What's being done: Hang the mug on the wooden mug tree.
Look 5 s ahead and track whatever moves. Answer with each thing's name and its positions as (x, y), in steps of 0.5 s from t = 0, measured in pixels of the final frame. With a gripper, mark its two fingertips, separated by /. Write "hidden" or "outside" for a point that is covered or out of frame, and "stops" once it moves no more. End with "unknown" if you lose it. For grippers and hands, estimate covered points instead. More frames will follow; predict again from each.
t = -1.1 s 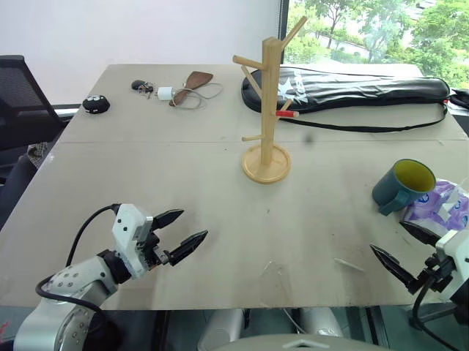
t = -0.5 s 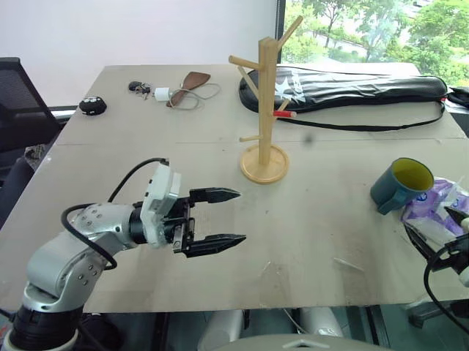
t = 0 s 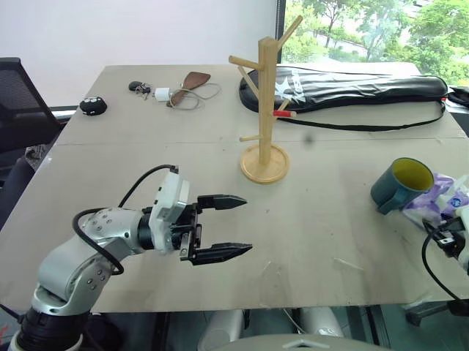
teal mug with yellow interior: (402, 185) (402, 185) (402, 185) (402, 185) (402, 185) (401, 183) (401, 182) (400, 183) (384, 158) (345, 114) (317, 99)
purple and white tissue pack: (439, 203) (455, 201) (458, 200) (458, 200) (458, 200) (458, 200) (458, 200) (458, 200) (458, 200) hidden (458, 200)
left gripper: (247, 202)/(253, 246) (255, 192)/(264, 240) (258, 188)/(270, 235) (257, 191)/(270, 242) (254, 190)/(269, 249) (250, 190)/(264, 248) (255, 181)/(271, 238) (251, 184)/(267, 238) (233, 176)/(252, 219) (208, 174)/(231, 202) (198, 184)/(223, 212)
right gripper: (423, 221)/(442, 214) (454, 213)/(461, 208) (465, 215)/(468, 208) (383, 230)/(413, 216) (359, 214)/(388, 205) (356, 213)/(385, 205) (357, 210)/(385, 204) (362, 200)/(379, 197) (347, 179)/(355, 177) (312, 146)/(319, 142) (290, 134)/(297, 128)

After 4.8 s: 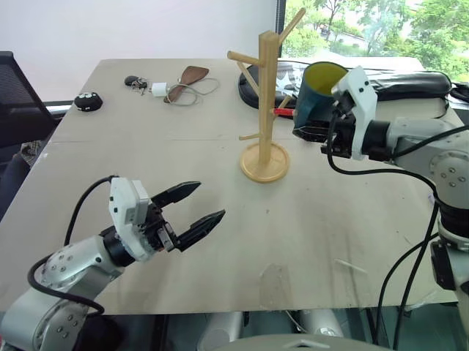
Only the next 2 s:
teal mug with yellow interior: (321, 97) (312, 103) (303, 109) (298, 122) (296, 133)
left gripper: (201, 183)/(225, 211) (194, 185)/(219, 214) (187, 188)/(213, 218) (185, 183)/(212, 213) (185, 175)/(213, 205)
right gripper: (292, 132)/(300, 127) (285, 137)/(293, 131) (278, 143)/(286, 136) (280, 144)/(293, 129) (288, 150)/(307, 125)

